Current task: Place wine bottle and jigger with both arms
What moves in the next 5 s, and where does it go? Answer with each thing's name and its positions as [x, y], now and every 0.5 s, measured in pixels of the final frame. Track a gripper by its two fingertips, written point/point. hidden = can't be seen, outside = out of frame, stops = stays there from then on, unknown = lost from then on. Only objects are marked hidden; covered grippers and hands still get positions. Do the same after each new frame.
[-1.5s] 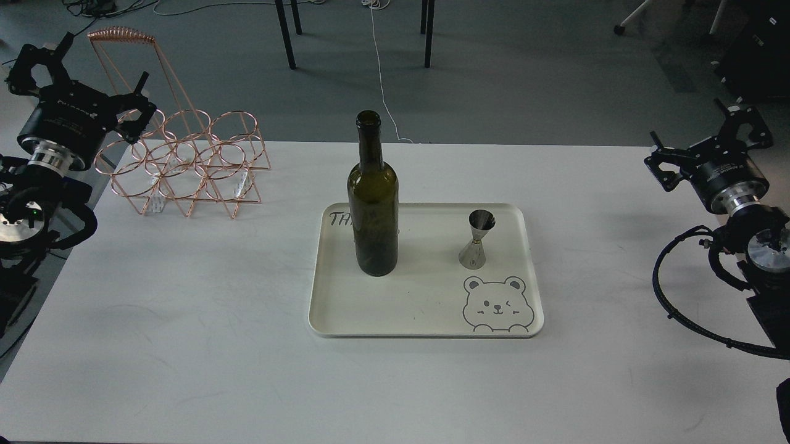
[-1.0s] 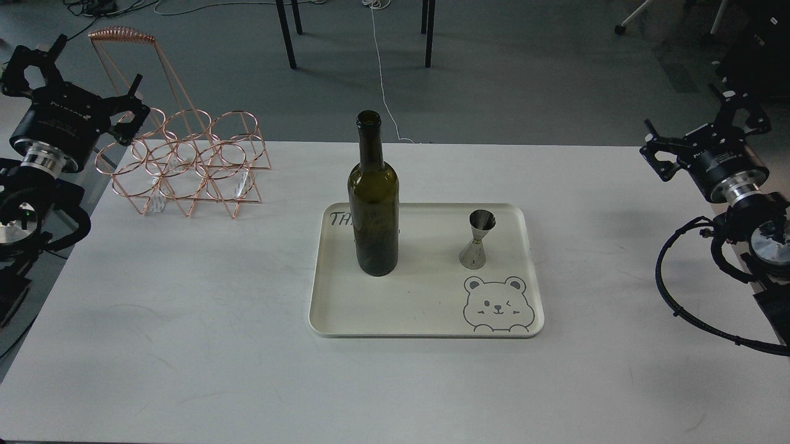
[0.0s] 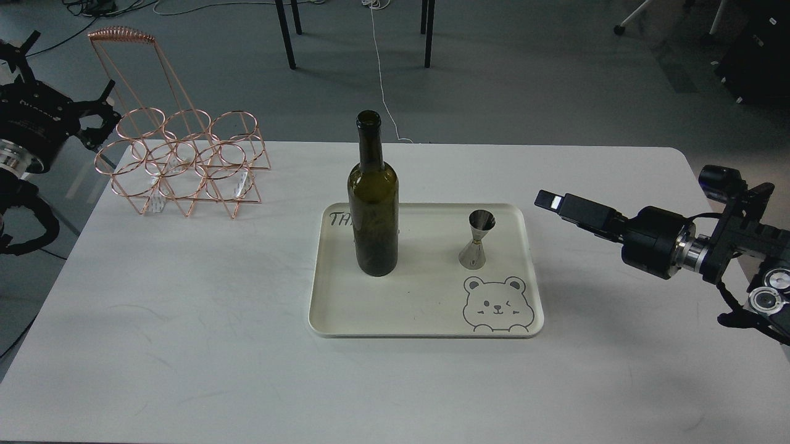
steel jigger: [476, 239] [476, 239] [476, 239] [485, 230] [505, 207] [526, 183] [611, 193] [644, 237] [643, 245] [638, 252] [637, 254]
robot's left gripper: [36, 37]/[105, 78] [36, 40]/[105, 81] [36, 41]/[104, 82] [36, 42]/[104, 83] [36, 42]/[105, 83] [35, 42]/[104, 83] [25, 33]/[96, 75] [26, 31]/[97, 74] [22, 24]/[94, 68] stops
robot's right gripper: [539, 198]/[562, 213] [504, 254]/[539, 234] [461, 238]/[489, 221] [462, 238]/[480, 227] [467, 239]/[471, 236] [482, 205]/[483, 205] [608, 185]/[608, 185] [636, 231]/[640, 231] [632, 237]/[642, 236] [625, 244]/[646, 243] [622, 253]/[670, 250]

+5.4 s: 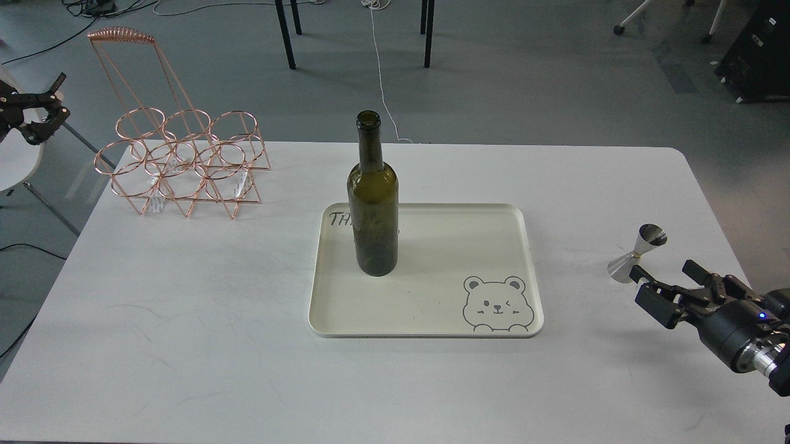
dark green wine bottle: [374, 203] [374, 203] [374, 203] [374, 203] [374, 203] [374, 203] [374, 203] [354, 172] [262, 101] [205, 76] [195, 90]
robot's left gripper: outside/[55, 71] [1, 21]/[60, 84] [191, 40]/[187, 91] [324, 129]/[285, 119] [369, 174]/[330, 142] [392, 168]/[358, 140] [390, 143]/[376, 132] [367, 107]/[362, 103] [238, 5]/[232, 2] outside [179, 6]/[172, 4]
robot's right gripper: [633, 271]/[682, 267] [635, 107]/[653, 136] [738, 21]/[697, 78] [771, 40]/[710, 88] [769, 39]/[708, 87] [767, 41]/[707, 89] [766, 42]/[706, 90] [770, 40]/[710, 89] [782, 35]/[721, 85] stops

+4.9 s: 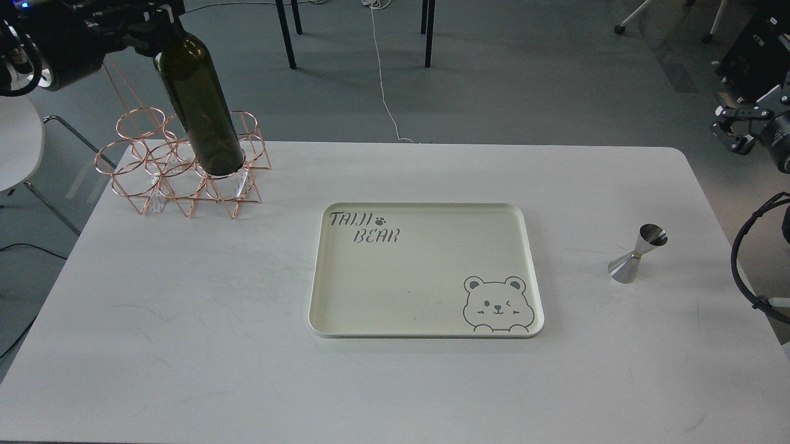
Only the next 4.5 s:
dark green wine bottle: [195, 88] [196, 100] [209, 127] [211, 130] [210, 126] [211, 129] [210, 134] [208, 138] stops
robot's left gripper: outside [180, 16]/[169, 13] [196, 54]/[176, 48] [211, 60]/[169, 49] [196, 48]/[189, 46] [199, 53]/[192, 51] [217, 53]/[177, 42] outside/[129, 8] outside/[51, 13] outside/[63, 68]
robot's right gripper: [783, 37]/[722, 87] [784, 36]/[723, 86] [783, 35]/[722, 85] [783, 34]/[722, 84] [784, 33]/[722, 83] [783, 34]/[722, 84] [783, 34]/[722, 84] [787, 34]/[725, 84] outside/[747, 78] outside/[766, 99]

